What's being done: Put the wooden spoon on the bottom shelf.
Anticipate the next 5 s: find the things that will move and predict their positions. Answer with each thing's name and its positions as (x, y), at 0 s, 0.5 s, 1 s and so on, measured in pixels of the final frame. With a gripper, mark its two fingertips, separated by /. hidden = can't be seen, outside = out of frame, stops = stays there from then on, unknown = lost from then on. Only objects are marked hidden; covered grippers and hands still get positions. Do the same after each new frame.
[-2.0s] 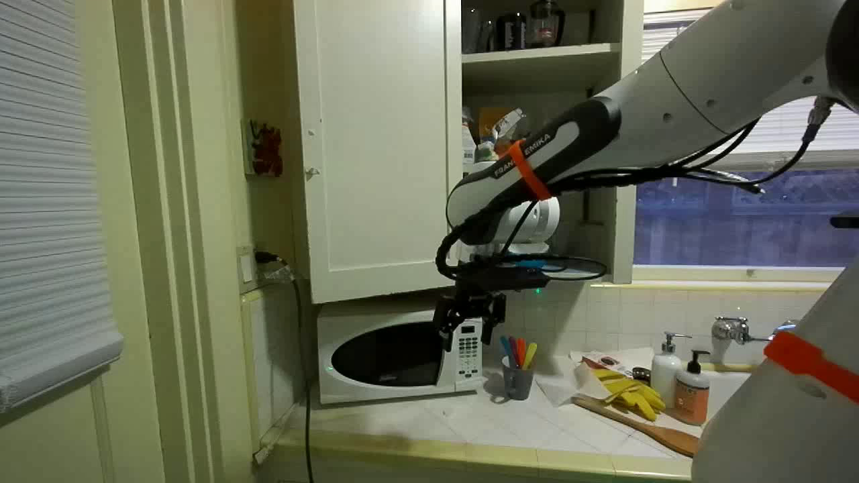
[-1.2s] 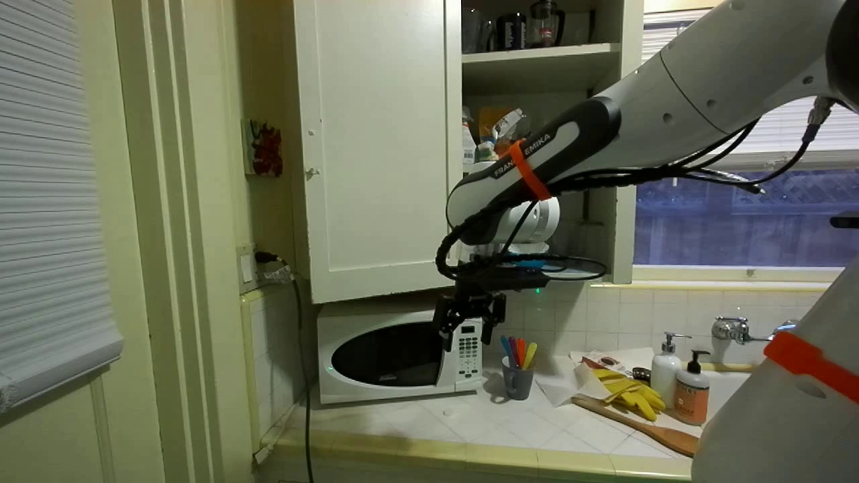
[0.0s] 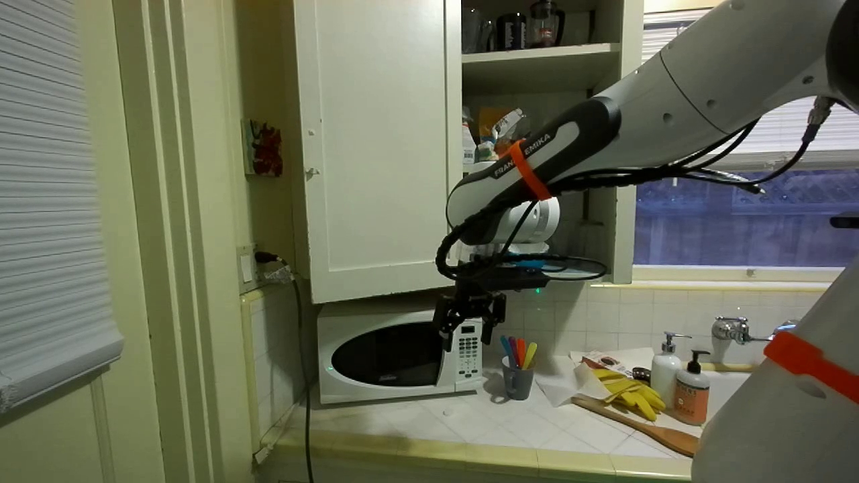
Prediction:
gripper: (485, 344)/(449, 351) (512, 338)/(481, 350) (574, 360)/(551, 379) (614, 369)/(588, 390) (632, 384)/(611, 406) (644, 409)/(627, 430) (638, 409)/(622, 429) (629, 407)/(616, 426) (619, 412)/(610, 427) (616, 415)/(612, 420) (617, 414)/(615, 419)

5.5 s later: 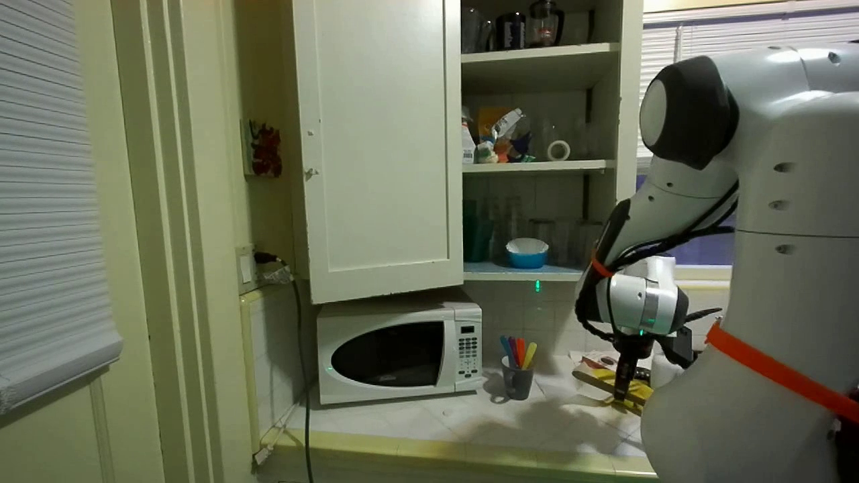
wooden spoon: (642, 405) (632, 351) (638, 347) (622, 339) (616, 325) (616, 325) (614, 307) (606, 277) (576, 241) (552, 231) (547, 236)
gripper: (621, 394)/(620, 400) (602, 334)/(600, 339) (609, 328)/(607, 334) (595, 318)/(592, 323) (591, 306)/(588, 311) (591, 306)/(588, 312) (591, 306)/(588, 311) (586, 256)/(583, 262) (555, 226)/(552, 232) (535, 216)/(533, 223) (537, 226)/(534, 233)

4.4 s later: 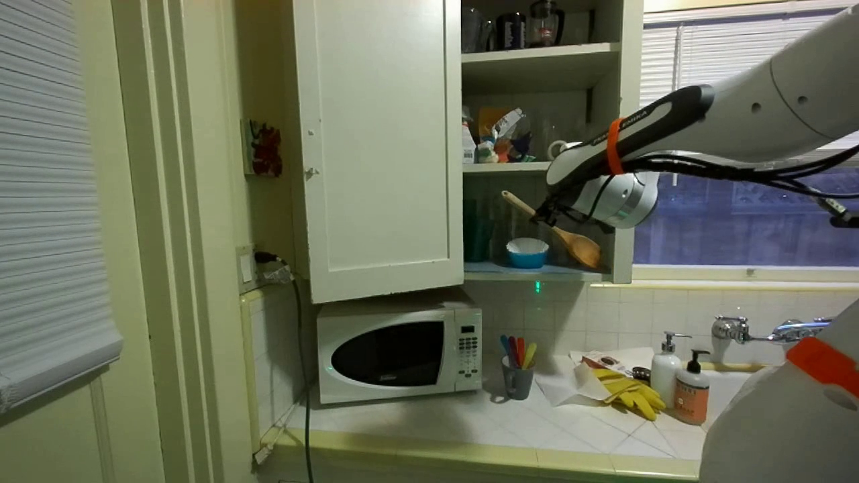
wooden spoon: (553, 229) (548, 235) (540, 239) (537, 244) (540, 248) (541, 253) (547, 266) (550, 268) stops
gripper: (536, 216)/(533, 223) (537, 224)/(534, 231) (527, 225)/(525, 233) (523, 236)/(521, 243) (527, 239)/(526, 246) (525, 234)/(522, 251) (528, 227)/(522, 254) (526, 228)/(521, 250) (524, 233)/(522, 239) (519, 243)/(519, 243) (518, 249)/(518, 249)

